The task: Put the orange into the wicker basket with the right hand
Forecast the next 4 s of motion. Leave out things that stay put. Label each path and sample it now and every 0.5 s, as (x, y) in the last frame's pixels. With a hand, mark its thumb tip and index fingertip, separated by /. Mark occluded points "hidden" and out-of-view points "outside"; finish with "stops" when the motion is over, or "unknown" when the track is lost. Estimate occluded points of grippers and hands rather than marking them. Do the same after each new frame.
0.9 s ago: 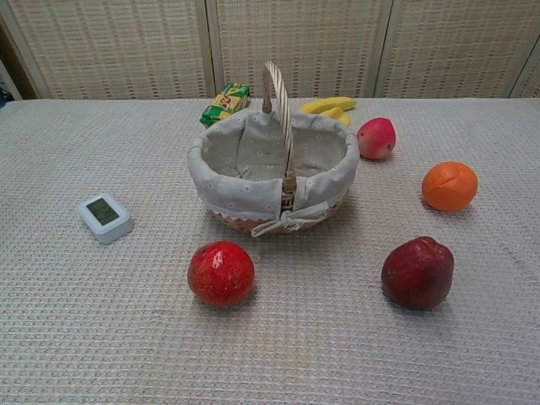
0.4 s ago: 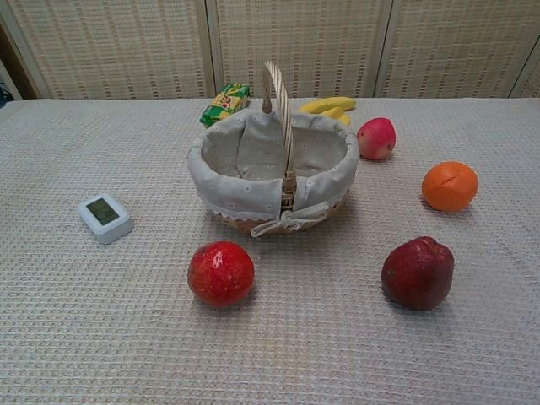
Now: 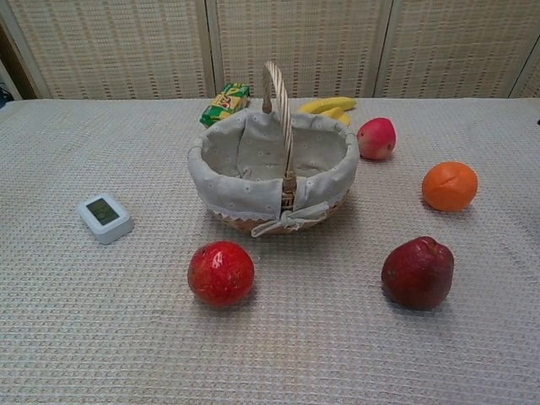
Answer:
orange: (450, 186) (450, 186) (449, 189) (430, 148) (386, 114) (353, 113) (272, 171) (251, 181) (247, 188)
right robot hand: outside (459, 221)/(439, 151) (432, 211)/(418, 148) (407, 167)/(402, 98) (361, 137)/(352, 76) (335, 137)/(324, 61) (316, 138)/(308, 51) (386, 141)/(364, 38) outside

